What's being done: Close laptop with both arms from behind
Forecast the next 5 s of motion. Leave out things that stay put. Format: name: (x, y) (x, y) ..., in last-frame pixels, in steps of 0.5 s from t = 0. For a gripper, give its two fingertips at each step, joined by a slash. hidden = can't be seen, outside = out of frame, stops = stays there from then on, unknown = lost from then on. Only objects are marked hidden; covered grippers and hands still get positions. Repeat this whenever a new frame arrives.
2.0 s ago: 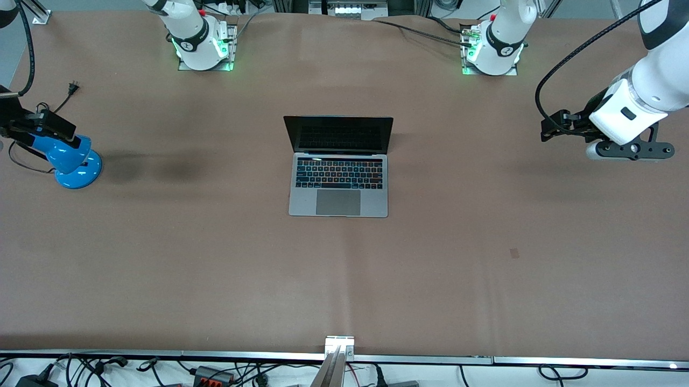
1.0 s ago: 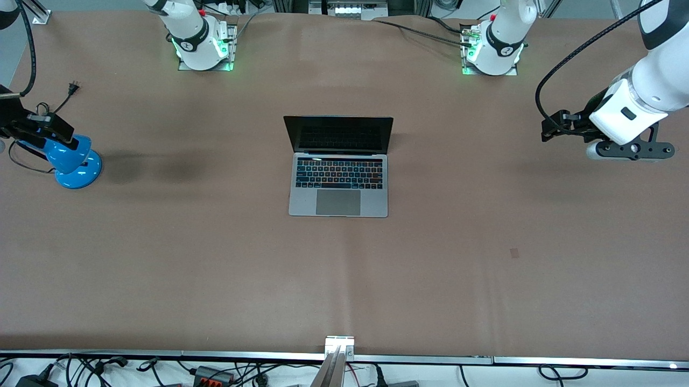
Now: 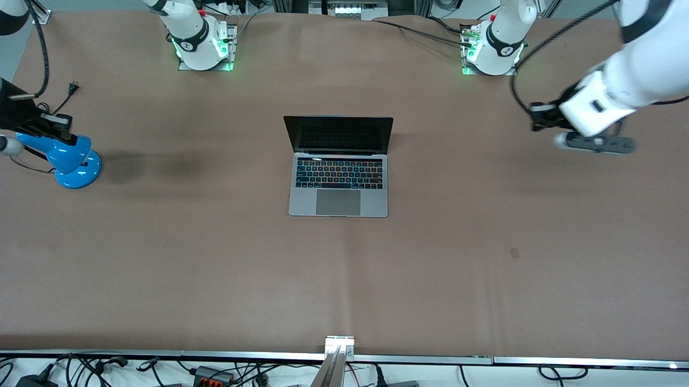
silver laptop: (339, 167) (339, 167) (339, 167) (339, 167) (339, 167) (339, 168) (339, 174) (339, 179) stops
robot's left gripper: (534, 128)/(535, 128) (460, 125)/(461, 125) (413, 106)/(414, 106) (391, 95)/(391, 95) (383, 105)/(383, 105) (376, 117)/(377, 117) (379, 128)/(379, 128) (378, 148)/(378, 148) (379, 162)/(380, 162) (381, 173)/(381, 173) (381, 181)/(381, 181)
robot's right gripper: (74, 142)/(74, 142) (136, 140)/(136, 140) (217, 122)/(218, 121) (264, 105)/(264, 105) (288, 103)/(289, 103) (295, 117)/(295, 117) (295, 128)/(296, 128) (295, 139)/(296, 138) (297, 150)/(298, 150) (297, 166)/(297, 166) (299, 180)/(299, 180)

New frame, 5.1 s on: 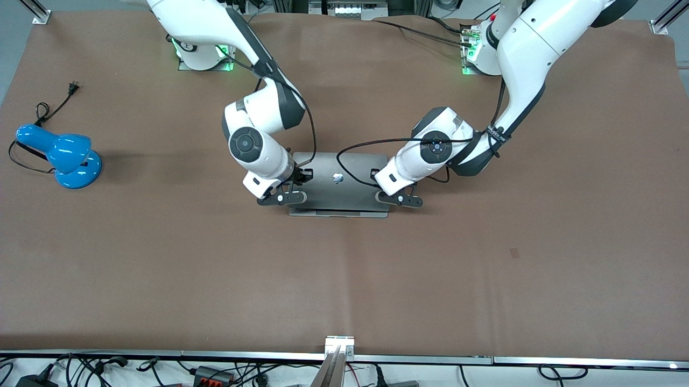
robot's left gripper: (381, 183)/(381, 183) (381, 187)/(382, 187) (381, 188)/(381, 188) (385, 191)/(385, 191) (416, 182)/(417, 182) (481, 164)/(481, 164) (521, 139)/(522, 139) (512, 140)/(524, 140) (511, 134)/(553, 136) (516, 130)/(555, 131) (519, 130)/(559, 131)
robot's right gripper: (299, 183)/(299, 183) (300, 190)/(300, 190) (300, 191)/(301, 191) (298, 198)/(298, 197) (266, 200)/(266, 200) (223, 195)/(225, 196) (176, 186)/(206, 188) (128, 180)/(168, 185) (94, 183)/(133, 191) (29, 177)/(70, 183) (19, 173)/(62, 177)

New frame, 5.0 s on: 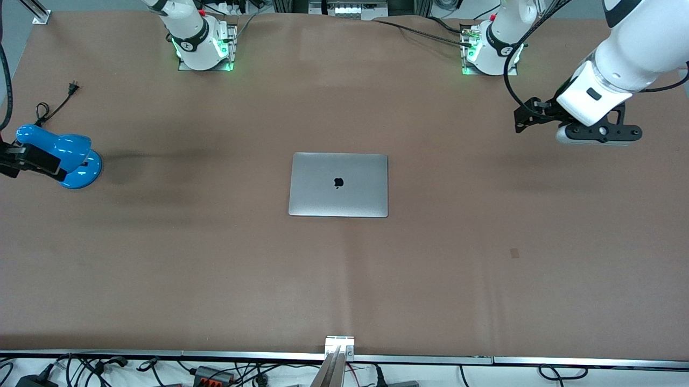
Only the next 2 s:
robot's right gripper: (19, 174)/(63, 177) (23, 171)/(66, 174) (40, 141)/(81, 144) (41, 134)/(82, 137) (42, 134)/(83, 136)

